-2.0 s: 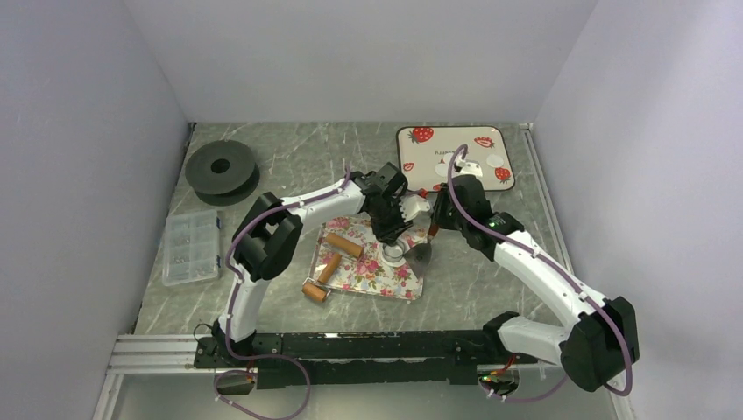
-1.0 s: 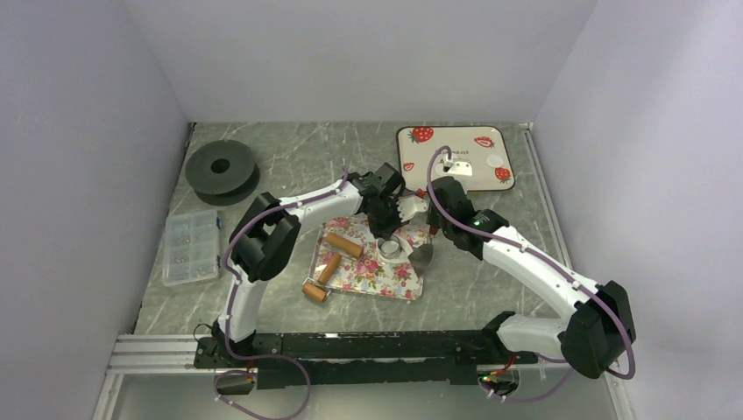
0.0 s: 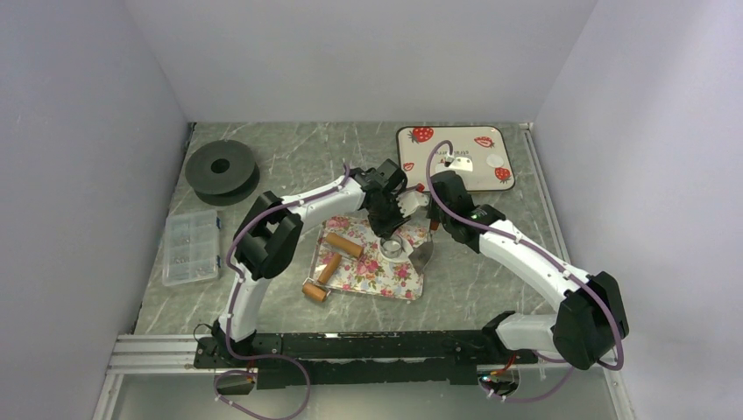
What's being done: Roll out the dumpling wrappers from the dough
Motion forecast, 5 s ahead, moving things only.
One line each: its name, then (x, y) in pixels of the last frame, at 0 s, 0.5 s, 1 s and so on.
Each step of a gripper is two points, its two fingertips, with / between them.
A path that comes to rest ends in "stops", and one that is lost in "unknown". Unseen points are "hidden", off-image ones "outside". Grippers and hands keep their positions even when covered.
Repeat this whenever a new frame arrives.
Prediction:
metal spatula with wooden handle: (426, 242) (426, 242) (427, 235) (425, 237) (423, 239) (421, 242) (418, 245) (416, 248) (414, 254) stops
robot's right gripper: (431, 204)/(440, 205) (431, 203)/(439, 204) (430, 196)/(438, 196) (422, 198)/(430, 195) (401, 207)/(409, 202) (408, 212)/(415, 207) (398, 216)/(405, 211) (396, 217)/(404, 212) (389, 226)/(396, 220) stops

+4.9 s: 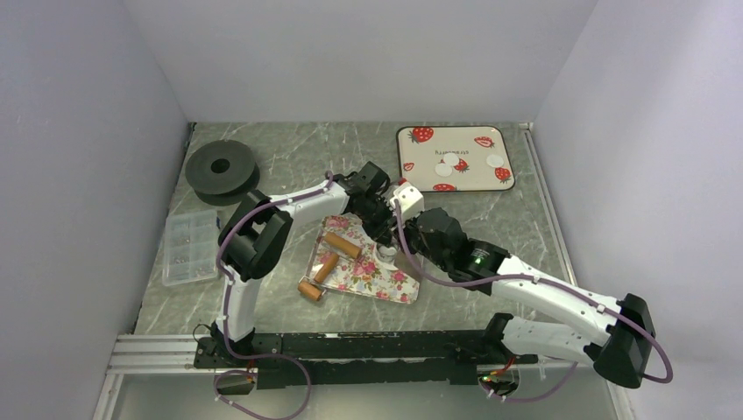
metal spatula with wooden handle: (411, 254) (412, 256) (416, 255) (416, 251) (414, 245) (415, 243) stops
robot's left gripper: (389, 244)/(390, 245) (390, 246)/(391, 247) (390, 251)/(391, 252) (390, 248)/(392, 252) (391, 240)/(395, 246) (386, 233)/(386, 247) (392, 251)/(388, 261) (389, 255)/(387, 261) (388, 259)/(388, 260) stops
robot's right gripper: (392, 227)/(399, 222) (395, 227)/(402, 222) (404, 219)/(412, 215) (408, 215)/(417, 213) (413, 208)/(421, 206) (421, 210)/(429, 209) stops

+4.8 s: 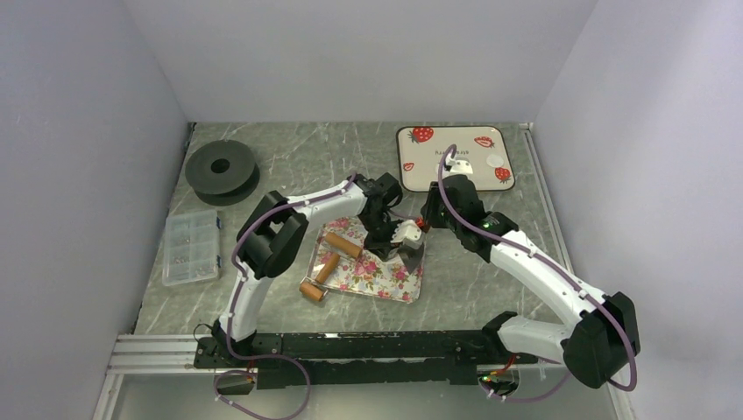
metal spatula with wooden handle: (417, 239) (418, 238) (421, 236) (434, 226) (433, 221) (427, 227) (422, 234) (421, 236) stops
robot's left gripper: (387, 261)/(387, 261) (386, 261)/(386, 262) (387, 261)/(387, 261) (387, 261)/(387, 261) (387, 261)/(387, 261) (388, 259)/(386, 264) (392, 249)/(389, 258) (392, 248)/(389, 259) (391, 254)/(388, 264) (390, 254)/(387, 265) (393, 236)/(391, 247)
robot's right gripper: (423, 210)/(431, 210) (424, 207)/(433, 208) (432, 201)/(440, 202) (441, 189)/(449, 190) (436, 181)/(444, 181) (433, 196)/(441, 196) (428, 198)/(435, 199) (431, 196)/(439, 197) (427, 208)/(434, 208) (424, 210)/(432, 211) (432, 202)/(440, 202)

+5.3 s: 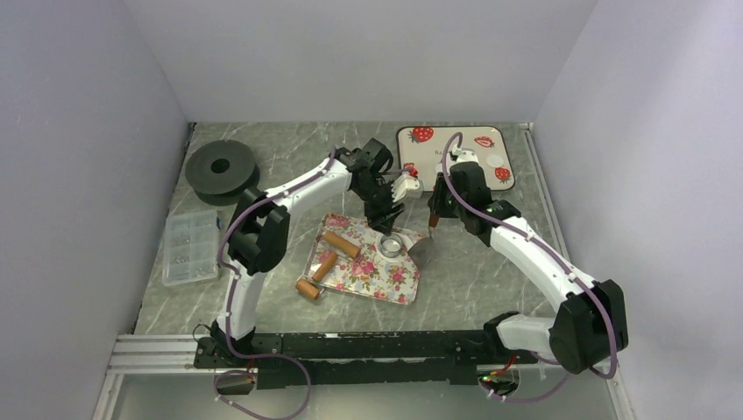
metal ring cutter: (391, 245) (390, 246) (389, 248) (388, 251) (389, 254) (397, 260) (398, 262) (398, 262) hidden hidden hidden
flattened white dough: (391, 248) (390, 249) (389, 251) (388, 254) (389, 257) (396, 263) (396, 264) (396, 265) hidden hidden hidden
metal spatula with wooden handle: (425, 239) (424, 234) (420, 228) (416, 225) (416, 226) (427, 236) (436, 248) (443, 258) hidden hidden hidden
robot's left gripper: (390, 222)/(391, 234) (389, 234)/(390, 240) (393, 245)/(393, 246) (390, 245)/(390, 245) (392, 248)/(392, 249) (400, 255)/(400, 255) (400, 256)/(400, 257) (403, 245)/(404, 257) (387, 229)/(390, 238) (394, 234)/(397, 244) (399, 245)/(401, 255)
robot's right gripper: (431, 202)/(439, 202) (431, 197)/(439, 198) (428, 190)/(435, 191) (420, 185)/(427, 187) (421, 187)/(428, 188) (433, 196)/(441, 196) (442, 204)/(450, 204) (443, 216)/(451, 213) (392, 243)/(398, 236) (374, 249)/(379, 240) (369, 257)/(374, 249)

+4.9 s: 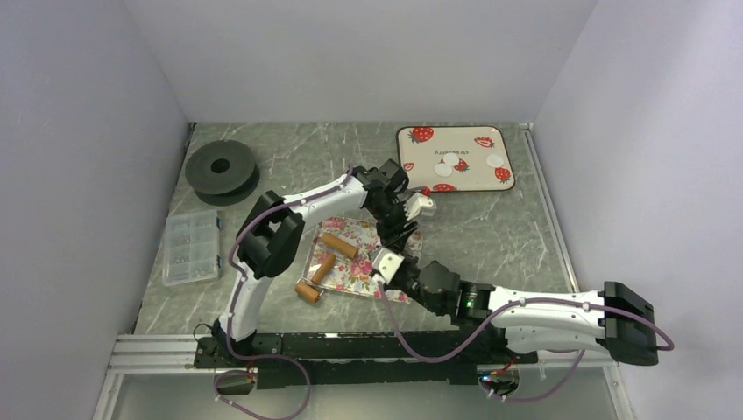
robot's left gripper: (399, 244)/(402, 254) (399, 248)/(401, 259) (398, 248)/(400, 259) (399, 250)/(400, 256) (400, 251)/(400, 256) (401, 254)/(402, 257) (402, 255)/(402, 256) (401, 259)/(401, 260) (401, 260)/(401, 261) (402, 255)/(402, 256) (395, 247)/(395, 247)
robot's right gripper: (370, 255)/(375, 247) (365, 263)/(370, 255) (371, 260)/(377, 251) (372, 265)/(377, 257) (373, 262)/(378, 254) (370, 264)/(375, 256) (366, 270)/(370, 261) (363, 271)/(368, 262) (363, 270)/(368, 261) (372, 257)/(378, 248) (373, 256)/(379, 248)

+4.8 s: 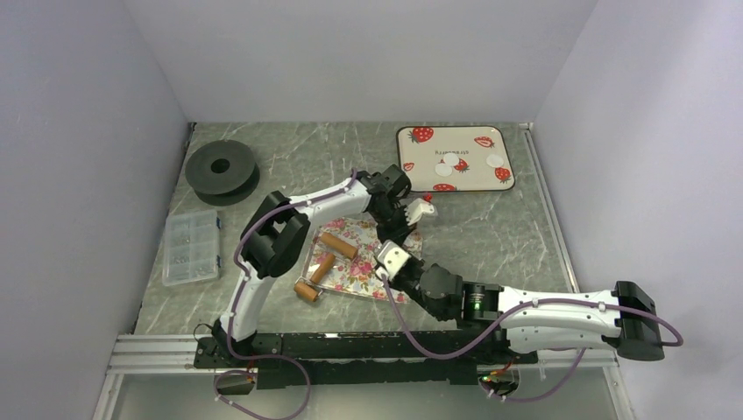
robot's left gripper: (399, 251)/(399, 252) (387, 237)/(387, 238) (389, 234)/(389, 235) (402, 255)/(402, 256) (394, 260)/(394, 260) (399, 255)/(400, 256) (400, 260)/(400, 261) stops
robot's right gripper: (375, 254)/(382, 246) (370, 255)/(376, 247) (373, 252)/(379, 244) (409, 243)/(416, 236) (425, 238)/(432, 232) stops

